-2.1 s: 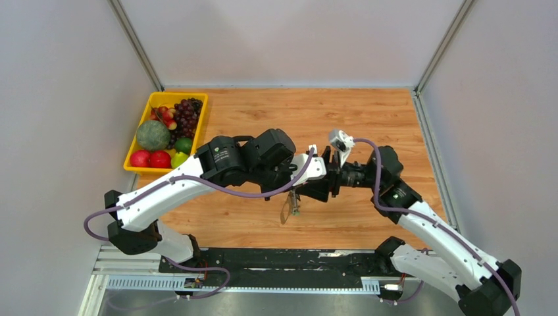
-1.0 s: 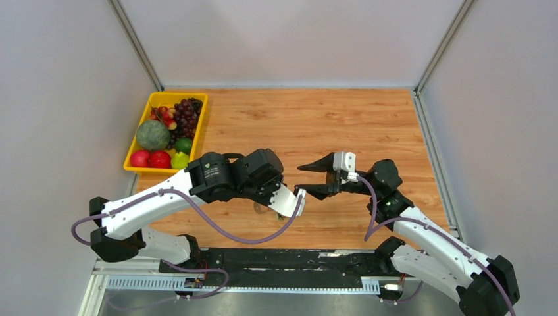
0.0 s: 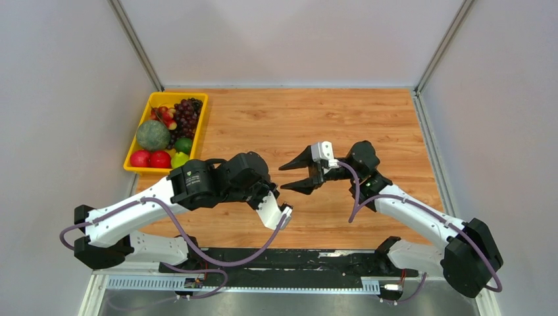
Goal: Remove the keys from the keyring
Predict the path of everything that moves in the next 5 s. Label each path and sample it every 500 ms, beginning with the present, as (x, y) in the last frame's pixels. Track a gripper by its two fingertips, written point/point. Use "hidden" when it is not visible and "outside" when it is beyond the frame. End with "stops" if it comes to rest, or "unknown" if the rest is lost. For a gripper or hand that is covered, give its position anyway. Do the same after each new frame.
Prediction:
large metal keyring with keys: hidden (284, 208) (279, 203) (276, 195) (289, 176) (321, 165) (320, 169) (310, 174) (303, 173) stops
robot's left gripper: (268, 179)/(268, 179) (271, 180)/(271, 180) (270, 179)/(270, 179) (263, 184)/(263, 184) (271, 180)/(271, 180) (261, 150)/(261, 150) (251, 143)/(271, 147) (266, 150)/(281, 168) (285, 158)/(293, 184) (295, 165)/(298, 186) (297, 165)/(301, 185)
robot's right gripper: (280, 185)/(278, 168) (274, 191)/(272, 177) (271, 188)/(271, 188) (272, 182)/(272, 182) (286, 158)/(286, 158) (322, 147)/(322, 147) (320, 157)/(320, 157) (314, 155)/(314, 155) (305, 156)/(305, 156) stops

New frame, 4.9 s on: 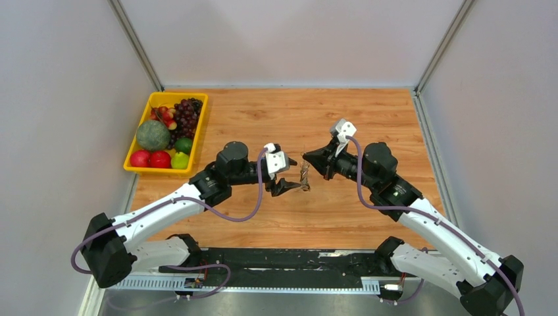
large metal keyring with keys: (305, 174) (304, 169) (310, 163) (318, 156) (322, 154) (310, 166) (300, 175) (292, 183) (287, 191) (291, 189) (291, 188)
robot's left gripper: (297, 164)/(301, 185) (294, 158)/(301, 177) (285, 153)/(297, 172) (297, 153)/(307, 167) (316, 149)/(321, 157) (316, 156)/(316, 156) (304, 171)/(304, 171) (292, 179)/(292, 179) (291, 184)/(291, 184) (290, 183)/(290, 185) (289, 179)/(289, 179)
robot's right gripper: (304, 155)/(304, 155) (306, 152)/(306, 152) (315, 142)/(315, 142) (323, 137)/(323, 137) (323, 135)/(323, 135) (327, 138)/(327, 138) (317, 159)/(338, 146) (303, 190)/(314, 163) (299, 185)/(299, 183) (301, 183)/(301, 182) (303, 182)/(303, 182)

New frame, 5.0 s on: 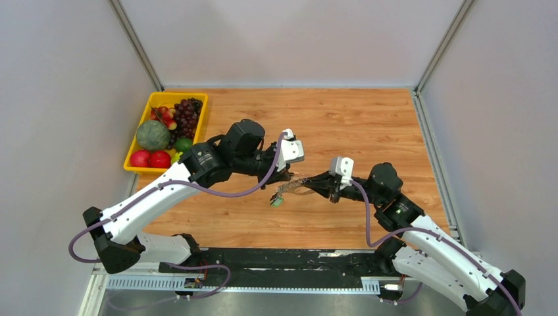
robot's right gripper: (302, 182)/(303, 182) (300, 185)/(302, 177) (301, 190)/(303, 178) (297, 183)/(299, 174) (296, 177)/(298, 170) (292, 181)/(294, 172) (290, 187)/(292, 176) (285, 187)/(288, 175) (286, 186)/(289, 174) (293, 187)/(298, 171) (294, 189)/(298, 176)

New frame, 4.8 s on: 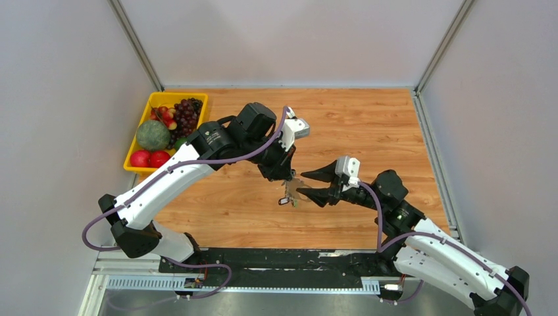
robot's right gripper: (296, 188)/(300, 174) (290, 189)/(293, 178) (287, 184)/(290, 176) (290, 180)/(290, 180) (294, 188)/(294, 188) (294, 193)/(295, 184) (291, 190)/(293, 180) (289, 185)/(292, 174) (289, 183)/(292, 173) (288, 182)/(291, 173) (289, 177)/(289, 177)

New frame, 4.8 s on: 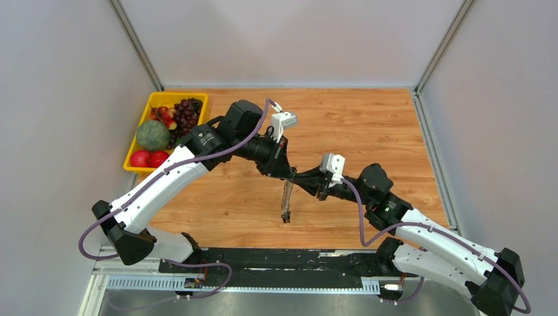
large metal keyring with keys: (288, 196) (288, 191) (288, 187) (291, 192) (288, 182) (293, 192) (285, 184) (288, 186) (288, 190) (288, 191) (295, 190)

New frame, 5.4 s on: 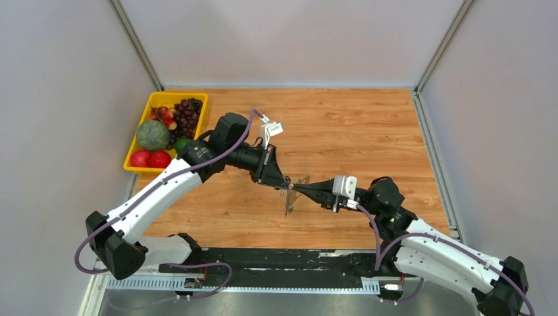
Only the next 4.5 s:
large metal keyring with keys: (294, 195) (293, 198) (290, 190) (290, 198) (288, 195) (292, 193) (296, 193) (298, 192) (307, 195) (322, 184)
small key with blue tag: (286, 184) (289, 183) (288, 179) (288, 176) (289, 177) (287, 179) (286, 183) (287, 188) (283, 184) (271, 163)
robot's left gripper: (288, 186)/(288, 186) (292, 186)/(292, 186) (291, 182)/(291, 182) (290, 180)/(290, 180) (291, 180)/(291, 180) (291, 180)/(291, 180) (289, 185)/(289, 185) (290, 191)/(290, 191) (282, 184)/(282, 184) (252, 163)/(271, 165)
robot's right gripper: (293, 187)/(293, 187) (293, 185)/(293, 185) (293, 188)/(296, 177) (293, 189)/(296, 178) (288, 185)/(291, 176) (292, 180)/(292, 180) (296, 178)/(296, 178) (300, 181)/(300, 181) (307, 170)/(307, 170) (323, 160)/(323, 160)

